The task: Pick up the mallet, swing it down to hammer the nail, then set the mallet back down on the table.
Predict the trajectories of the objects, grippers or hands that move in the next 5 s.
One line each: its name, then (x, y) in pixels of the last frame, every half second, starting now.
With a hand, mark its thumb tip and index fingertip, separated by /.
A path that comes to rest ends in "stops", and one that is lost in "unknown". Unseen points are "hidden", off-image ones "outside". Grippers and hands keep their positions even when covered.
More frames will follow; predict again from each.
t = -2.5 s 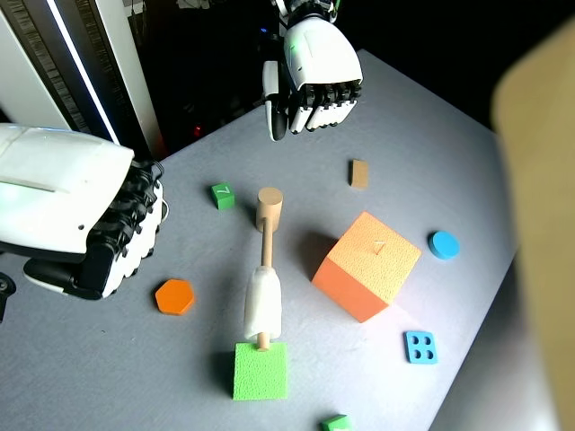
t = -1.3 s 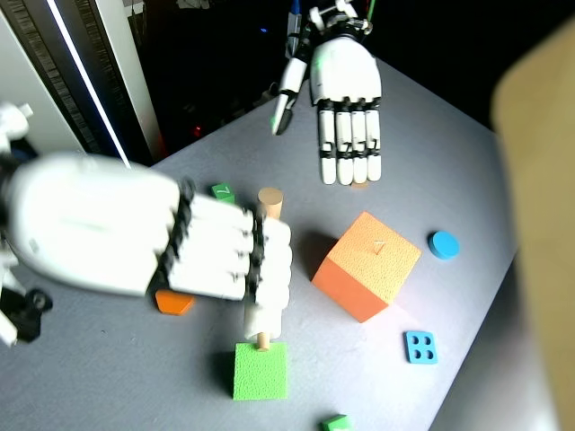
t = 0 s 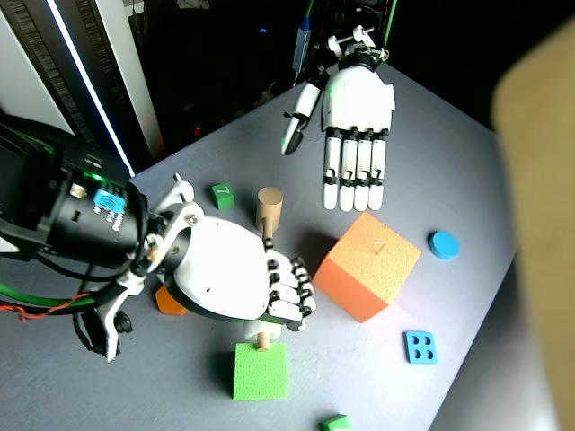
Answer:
wooden mallet with white grip: (265, 272) (265, 272) (265, 272) (265, 272) (264, 272) (263, 272) (260, 271) (245, 263) (234, 255) (228, 264) (265, 263)
left robot hand: (243, 256)/(304, 271) (247, 269)/(321, 282) (249, 274)/(319, 287) (247, 277)/(314, 286) (247, 278)/(309, 286) (247, 278)/(304, 287) (249, 275)/(286, 281) (237, 267)/(258, 275) (226, 260)/(244, 267) (221, 260)/(238, 269) (249, 254)/(271, 265)
right robot hand: (286, 152)/(330, 207) (295, 164)/(341, 217) (293, 169)/(338, 224) (303, 176)/(350, 230) stops

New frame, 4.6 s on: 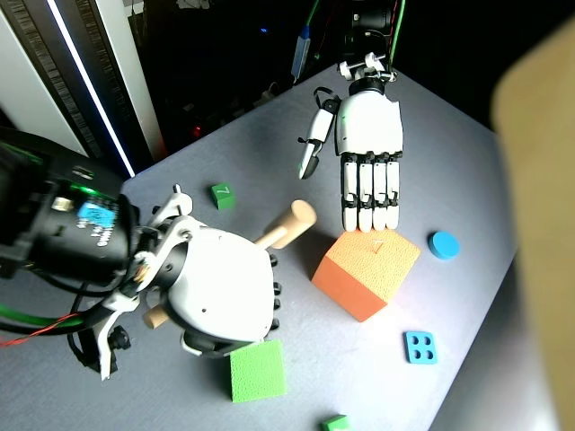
wooden mallet with white grip: (227, 267) (275, 262) (322, 257) (342, 261) (307, 285) (310, 290) (330, 283) (318, 297) (294, 302) (242, 276) (220, 252)
left robot hand: (220, 260)/(237, 269) (256, 252)/(279, 264) (293, 243)/(321, 259) (309, 244)/(339, 262) (281, 266)/(307, 281) (282, 269)/(308, 286) (302, 262)/(330, 279) (292, 278)/(317, 295) (270, 281)/(293, 298) (224, 260)/(246, 274) (211, 245)/(229, 256)

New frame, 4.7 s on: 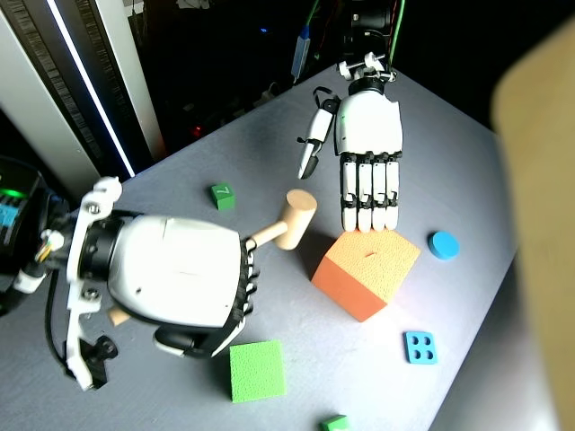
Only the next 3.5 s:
wooden mallet with white grip: (212, 261) (226, 246) (248, 240) (255, 259) (262, 278) (266, 290) stops
left robot hand: (199, 250)/(219, 262) (219, 242)/(236, 251) (244, 238)/(264, 244) (249, 238)/(280, 245) (253, 238)/(297, 246) (249, 230)/(298, 239) (225, 214)/(274, 223) (193, 207)/(241, 216)
right robot hand: (302, 177)/(349, 230) (308, 176)/(358, 231) (329, 155)/(387, 207) (324, 149)/(381, 201) (318, 143)/(374, 195) (311, 137)/(364, 191) (300, 134)/(347, 184) (294, 140)/(330, 167)

